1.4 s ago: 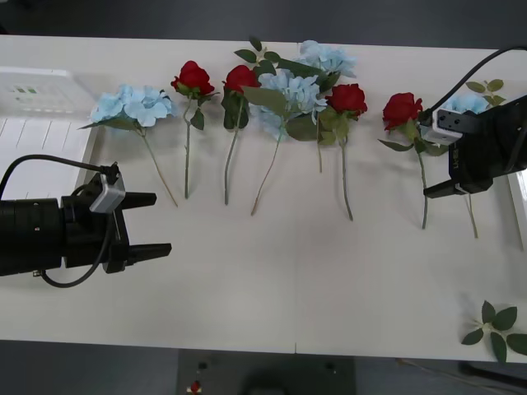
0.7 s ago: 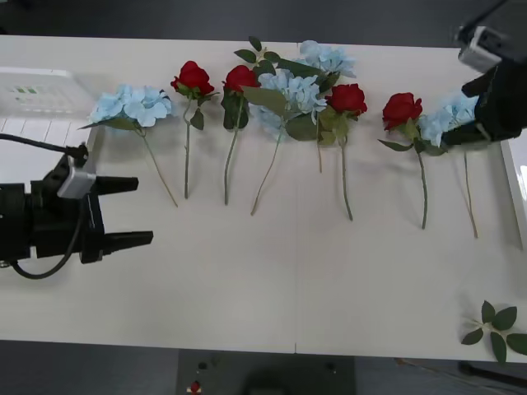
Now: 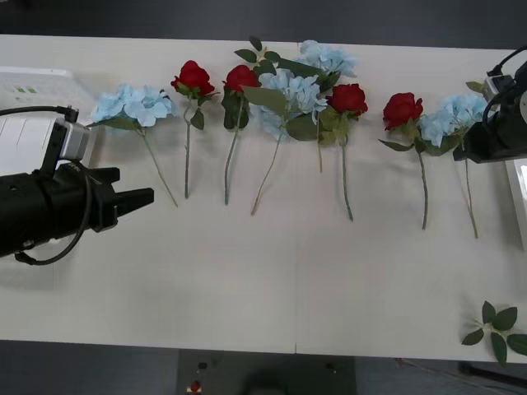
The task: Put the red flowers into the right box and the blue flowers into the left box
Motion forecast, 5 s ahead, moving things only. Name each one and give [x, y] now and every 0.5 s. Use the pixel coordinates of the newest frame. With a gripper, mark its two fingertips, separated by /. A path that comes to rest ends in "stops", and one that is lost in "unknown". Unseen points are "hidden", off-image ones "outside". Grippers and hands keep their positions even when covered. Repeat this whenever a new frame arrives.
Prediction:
blue hydrangea: [136, 123] [136, 123] [136, 123] [136, 123] [136, 123] [136, 123] [136, 123] [136, 123] [141, 126] [147, 130] [117, 121]
blue hydrangea: [455, 138] [455, 138] [455, 138] [455, 138] [451, 103] [447, 69] [416, 46] [345, 41] [283, 42] [224, 44] [197, 45]
robot's left gripper: [150, 194]/[120, 175] [147, 156]/[115, 143] [168, 147]/[137, 138] [134, 145]/[102, 143] [141, 142]/[111, 144] [166, 128]/[140, 139] [146, 142]/[116, 150] [162, 137]/[138, 142] [149, 138]/[149, 138] [152, 147]/[152, 147] [114, 118]/[114, 118]
robot's right gripper: [459, 155]/[512, 148] [458, 169]/[506, 172] [431, 171]/[472, 179] [448, 170]/[468, 174] [457, 174]/[457, 174] [495, 102]/[496, 102] [456, 77]/[457, 77] [382, 34]/[382, 33] [304, 79]/[304, 79] [249, 55]/[250, 55] [221, 67]/[222, 66]

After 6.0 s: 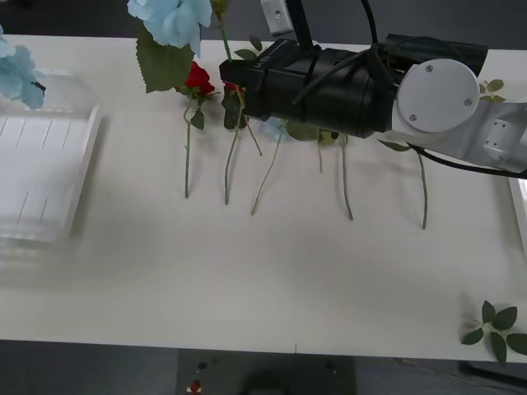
blue hydrangea: [8, 86] [5, 88] [9, 99] [20, 126] [24, 140] stops
robot's left gripper: outside outside outside outside [32, 118]/outside [59, 107]/[40, 92] [104, 112]/[95, 88] [187, 142]/[173, 124] [240, 136]/[226, 121] [275, 126]/[257, 110] [268, 120]/[263, 116]

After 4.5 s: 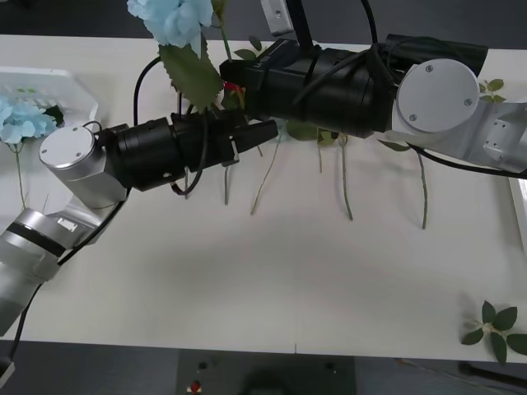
blue hydrangea: [191, 45] [192, 45] [191, 33] [189, 31] [172, 34] [94, 33] [48, 33] hidden hidden hidden hidden
robot's left gripper: [275, 126]/[257, 110] [268, 120]/[263, 116] [266, 118]/[265, 118] [266, 118]/[265, 118] [258, 121]/[258, 121] [199, 107]/[199, 107] [74, 103]/[74, 103] outside outside outside outside
robot's right gripper: [222, 66]/[222, 66] [222, 66]/[222, 66] [218, 69]/[226, 63] [202, 81]/[239, 53] [211, 114]/[243, 87] [350, 5]/outside [449, 93]/[469, 88] [403, 144]/[441, 131] [398, 155]/[440, 151] [389, 161]/[429, 163] [404, 161]/[415, 161]

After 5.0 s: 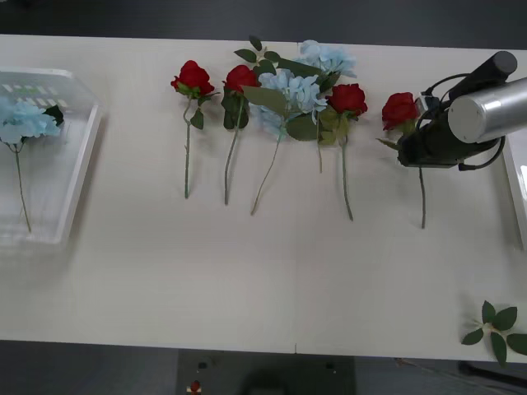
red rose: [405, 137] [437, 133] hidden hidden hidden hidden hidden hidden hidden hidden hidden
robot's left gripper: outside outside outside [26, 154]/outside [89, 144]/[55, 134] [160, 144]/[127, 134] [207, 147]/[174, 136] [201, 136]/[166, 131] [195, 146]/[161, 143] [204, 138]/[172, 133] [189, 134]/[188, 134]
robot's right gripper: [404, 161]/[415, 161] [433, 164]/[434, 164] outside outside outside outside outside [421, 118]/[462, 117] [346, 143]/[383, 150] [325, 152]/[361, 158] [324, 156]/[360, 155]

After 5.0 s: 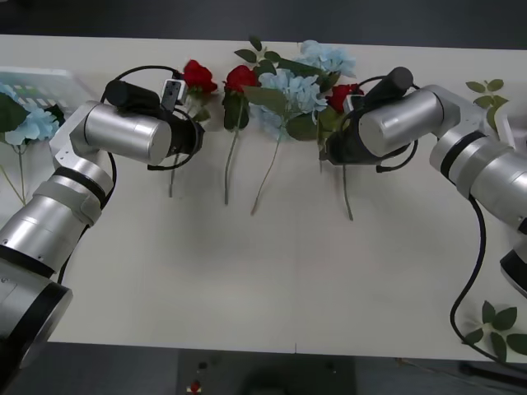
red rose: [343, 130] [342, 131] [366, 112] [491, 25] [503, 63] [514, 100] [525, 138] [525, 138] [525, 138] hidden hidden
red rose: [192, 106] [196, 110] [191, 113] [170, 86] [176, 69] [183, 53] [190, 37] [251, 43] [288, 45] [296, 45] [296, 45]
robot's left gripper: [189, 134]/[188, 134] [188, 141]/[188, 141] [175, 134]/[174, 134] [147, 110]/[147, 110] [151, 65]/[150, 65] [172, 43]/[172, 43] [203, 32]/[203, 32] [249, 59]/[249, 59] [287, 71]/[286, 71] [290, 67]/[290, 67] [290, 68]/[290, 67]
robot's right gripper: [324, 156]/[360, 155] [341, 158]/[344, 157] [377, 127]/[377, 127] [510, 50]/[511, 50] outside outside outside outside [406, 97]/[428, 88] [324, 150]/[351, 132] [265, 157]/[295, 148]

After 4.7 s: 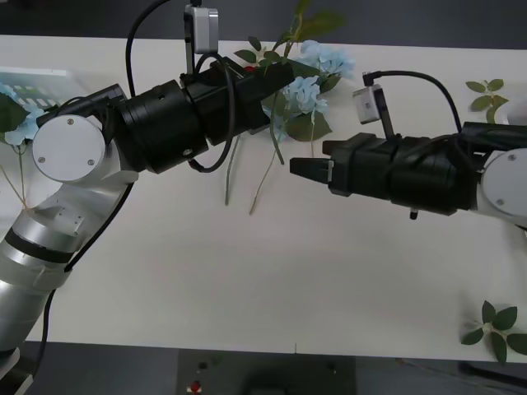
red rose: [296, 45] [296, 45] [296, 45] [300, 42] [314, 36] [355, 34] [436, 24] [515, 21] hidden hidden hidden
robot's left gripper: [290, 67]/[290, 67] [290, 68]/[290, 67] [290, 68]/[290, 67] [291, 67]/[290, 67] [301, 63]/[301, 63] [312, 64]/[295, 56] [321, 68]/[288, 54] [289, 79]/[258, 62] [153, 134]/[134, 107] [154, 138]/[122, 115] [210, 125]/[168, 106]
robot's right gripper: [292, 162]/[320, 147] [264, 152]/[294, 143] [264, 148]/[293, 141] [239, 132]/[268, 129] [250, 137]/[255, 137] [260, 133]/[261, 133] [364, 109]/[365, 109] [506, 74]/[506, 75] outside outside outside

